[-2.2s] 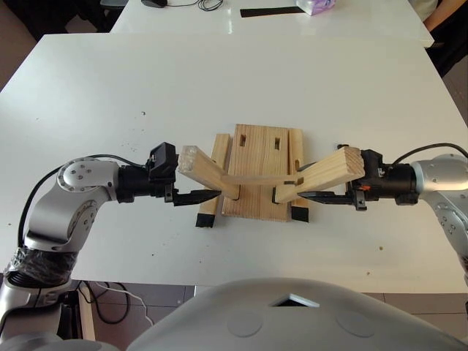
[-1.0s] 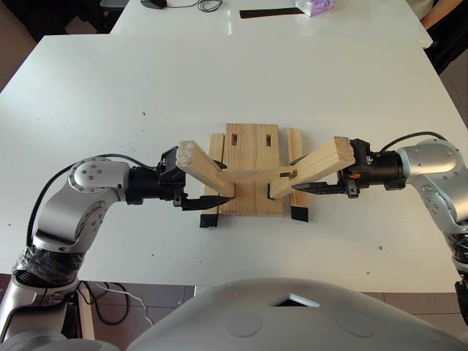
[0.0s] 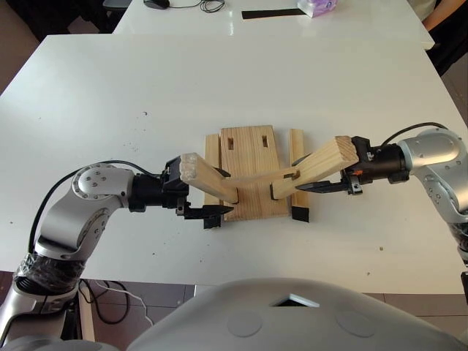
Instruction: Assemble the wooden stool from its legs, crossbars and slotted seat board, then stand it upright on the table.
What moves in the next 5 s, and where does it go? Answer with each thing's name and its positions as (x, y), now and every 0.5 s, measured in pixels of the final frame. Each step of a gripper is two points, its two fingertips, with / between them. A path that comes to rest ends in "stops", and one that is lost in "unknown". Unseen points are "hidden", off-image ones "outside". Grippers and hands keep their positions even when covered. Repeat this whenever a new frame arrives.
slotted wooden seat board: (252, 172) (254, 169) (255, 168) (255, 167) (250, 168) (245, 171) (242, 173) (242, 173) (240, 174) stops
wooden leg with clear-taped foot: (208, 179) (211, 175) (211, 174) (210, 171) (202, 170) (196, 174) (193, 178) (193, 179) (191, 180) (188, 181) (187, 182)
wooden leg with black tip: (315, 168) (317, 162) (317, 162) (314, 163) (307, 166) (302, 170) (301, 172) (300, 172) (298, 172) (295, 172) (293, 171)
short wooden crossbar with black ends: (260, 177) (263, 173) (263, 173) (261, 171) (253, 171) (247, 174) (245, 176) (245, 176) (242, 177) (239, 178) (238, 179)
wooden leg with black tip: (212, 181) (212, 181) (212, 181) (212, 181) (210, 182) (207, 183) (205, 184) (205, 184) (203, 184) stops
left gripper: (235, 208)/(231, 175) (238, 203)/(234, 172) (238, 203)/(234, 172) (236, 197)/(232, 167) (227, 191)/(225, 160) (219, 203)/(216, 165) (210, 217)/(205, 172) (196, 192)/(191, 152) (216, 139)/(205, 112) (253, 144)/(248, 120) (259, 169)/(258, 143)
right gripper: (295, 187)/(292, 165) (296, 181)/(293, 160) (296, 181)/(294, 160) (294, 182)/(292, 161) (288, 185)/(286, 162) (283, 189)/(282, 164) (281, 192)/(281, 166) (281, 192)/(281, 166) (279, 192)/(279, 166) (276, 192)/(276, 166) (274, 192)/(273, 166)

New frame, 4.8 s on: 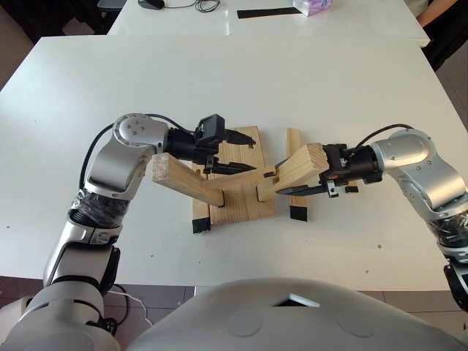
slotted wooden seat board: (237, 174) (236, 173) (235, 173) (235, 173) (235, 173) (235, 173) (235, 172) (236, 171) (238, 169) (247, 167) (248, 167)
wooden leg with clear-taped foot: (187, 181) (187, 184) (186, 185) (186, 184) (186, 184) (186, 184) (186, 184) (186, 182) (189, 179) (200, 174) (201, 172)
wooden leg with black tip: (294, 172) (292, 170) (290, 169) (290, 169) (290, 169) (290, 169) (289, 169) (289, 168) (293, 169) (303, 169) (302, 167)
short wooden crossbar with black ends: (238, 178) (238, 181) (238, 182) (238, 181) (238, 181) (238, 181) (238, 181) (238, 180) (241, 179) (251, 177) (251, 176)
left gripper: (257, 168)/(257, 143) (261, 170)/(259, 144) (264, 166)/(263, 140) (266, 164)/(266, 136) (265, 174)/(266, 146) (265, 176)/(265, 150) (265, 168)/(265, 141) (252, 158)/(247, 132) (204, 108)/(182, 80) (195, 189)/(180, 155) (214, 188)/(206, 158)
right gripper: (275, 192)/(275, 166) (273, 190)/(271, 166) (272, 189)/(268, 166) (271, 189)/(267, 166) (271, 189)/(267, 166) (271, 189)/(267, 166) (271, 189)/(267, 166) (271, 188)/(267, 166) (274, 188)/(271, 166) (283, 188)/(281, 166) (283, 186)/(281, 164)

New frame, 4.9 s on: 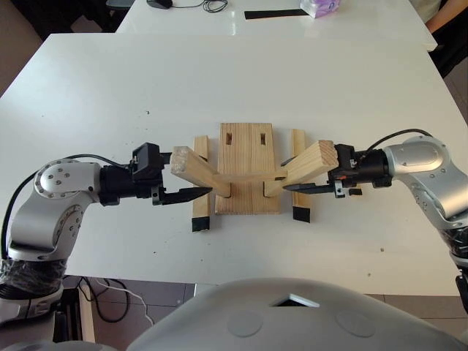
slotted wooden seat board: (247, 167) (249, 166) (251, 163) (252, 162) (251, 162) (248, 161) (248, 163) (249, 165) (250, 168) (246, 163) (253, 149)
wooden leg with clear-taped foot: (200, 173) (204, 170) (209, 163) (212, 160) (209, 160) (204, 159) (201, 158) (197, 159) (194, 160) (203, 165) (196, 129)
wooden leg with black tip: (302, 168) (303, 164) (303, 159) (303, 156) (300, 157) (295, 157) (291, 162) (290, 169) (288, 176) (298, 159) (277, 148)
short wooden crossbar with black ends: (250, 176) (253, 173) (255, 168) (256, 165) (253, 166) (249, 165) (246, 167) (243, 171) (241, 175) (249, 170) (237, 148)
left gripper: (213, 189)/(203, 157) (220, 184)/(217, 163) (225, 179)/(223, 158) (229, 176)/(226, 155) (229, 176)/(224, 154) (228, 178)/(221, 153) (226, 183)/(217, 155) (222, 190)/(212, 159) (219, 197)/(207, 163) (224, 194)/(211, 162) (200, 148)/(179, 124)
right gripper: (282, 187)/(281, 165) (284, 184)/(282, 161) (285, 178)/(283, 156) (285, 175)/(283, 154) (282, 175)/(280, 154) (277, 176)/(276, 154) (276, 181)/(275, 154) (278, 188)/(275, 153) (280, 195)/(276, 151) (298, 179)/(304, 141) (341, 119)/(361, 91)

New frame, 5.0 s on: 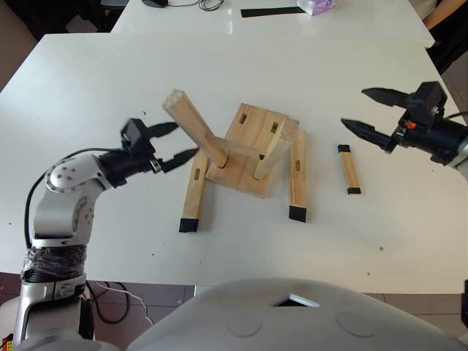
wooden leg with clear-taped foot: (196, 129) (202, 128) (205, 126) (205, 126) (205, 126) (205, 126) (205, 126) (205, 126) (205, 126) (205, 126) (219, 140)
wooden leg with black tip: (277, 148) (283, 146) (286, 145) (286, 145) (286, 145) (286, 145) (286, 145) (286, 145) (286, 145) (286, 145) (309, 148)
short wooden crossbar with black ends: (237, 148) (243, 146) (246, 145) (246, 145) (246, 145) (246, 145) (246, 145) (246, 145) (246, 145) (246, 145) (263, 154)
wooden leg with black tip: (196, 184) (195, 184) (195, 184) (195, 184) (195, 184) (191, 181) (179, 175) (165, 175) stops
wooden leg with black tip: (298, 175) (298, 175) (298, 175) (298, 175) (298, 175) (306, 176) (327, 176) (350, 175) stops
short wooden crossbar with black ends: (349, 169) (349, 169) (349, 169) (349, 169) (349, 169) (349, 169) (349, 169) (359, 167) stops
left gripper: (200, 148)/(179, 124) (208, 150)/(189, 126) (215, 153)/(197, 129) (217, 167)/(201, 142) (216, 187)/(203, 163) (211, 191)/(199, 168) (201, 183)/(186, 162) (187, 181)/(172, 162) (204, 154)/(189, 131) (213, 141)/(197, 119) (234, 154)/(226, 126)
right gripper: (341, 119)/(361, 91) (301, 51)/(321, 26) (257, 64)/(276, 35) (254, 108)/(272, 77) (281, 136)/(298, 109) (296, 159)/(314, 139) (321, 163)/(340, 143) (346, 164)/(367, 144) (323, 139)/(344, 117) (293, 183)/(305, 159) (287, 191)/(300, 167)

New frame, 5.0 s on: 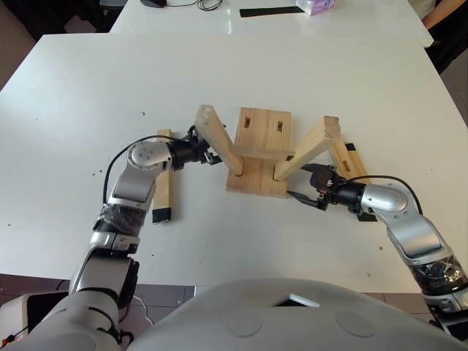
slotted wooden seat board: (261, 151) (237, 193) (230, 178) (234, 170) (237, 162) (242, 169) (243, 173) (243, 173) (245, 174) (250, 176) (254, 178)
wooden leg with clear-taped foot: (219, 140) (276, 213) (286, 172) (290, 157) (293, 142) (301, 126) (302, 115) (302, 115) (300, 112) (297, 107) (293, 102)
wooden leg with black tip: (309, 148) (294, 135) (279, 107) (276, 96) (273, 86) (252, 87) (237, 88) (237, 88) (233, 90) (225, 95) (218, 99)
short wooden crossbar with black ends: (263, 154) (277, 176) (275, 143) (276, 132) (276, 120) (273, 116) (268, 113) (268, 113) (265, 112) (260, 112) (254, 111)
left gripper: (234, 154)/(226, 126) (271, 179)/(260, 154) (261, 157)/(247, 137) (245, 141)/(233, 118) (230, 125)/(219, 100) (232, 149)/(226, 123) (244, 173)/(238, 147) (220, 167)/(214, 141) (200, 159)/(189, 135) (184, 150)/(164, 129) (167, 140)/(140, 122)
right gripper: (287, 191)/(300, 167) (295, 158)/(313, 141) (312, 218)/(317, 191) (295, 213)/(303, 187) (278, 207)/(289, 183) (277, 186)/(291, 165) (283, 163)/(299, 144) (281, 177)/(295, 156) (296, 176)/(312, 156) (323, 165)/(343, 149) (349, 155)/(373, 142)

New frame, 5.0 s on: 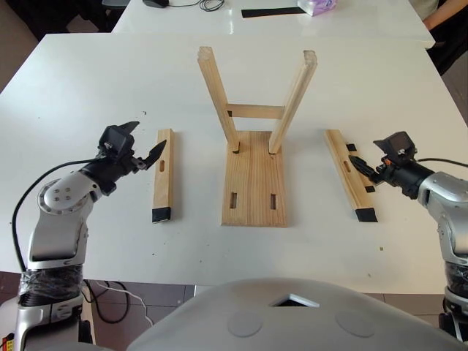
wooden leg with black tip: (350, 175) (350, 175) (337, 177) stops
short wooden crossbar with black ends: (359, 167) (359, 167) (361, 166) (360, 167) (360, 167) (367, 140) (318, 56) (296, 78) (273, 99) (264, 110) (262, 115)
left gripper: (167, 140)/(140, 122) (176, 139)/(149, 124) (184, 143)/(157, 127) (184, 145)/(158, 130) (184, 148)/(159, 132) (188, 121)/(160, 106) (236, 48)/(208, 18) (263, 80)/(241, 45) (290, 112)/(275, 71) (299, 123)/(289, 92) (293, 123)/(287, 103)
right gripper: (349, 155)/(373, 142) (359, 154)/(382, 148) (343, 167)/(364, 156) (347, 171)/(365, 163) (350, 176)/(365, 169) (363, 149)/(376, 146) (324, 88)/(336, 70) (306, 108)/(314, 90) (289, 129)/(292, 110) (281, 138)/(284, 119) (278, 142)/(283, 121)

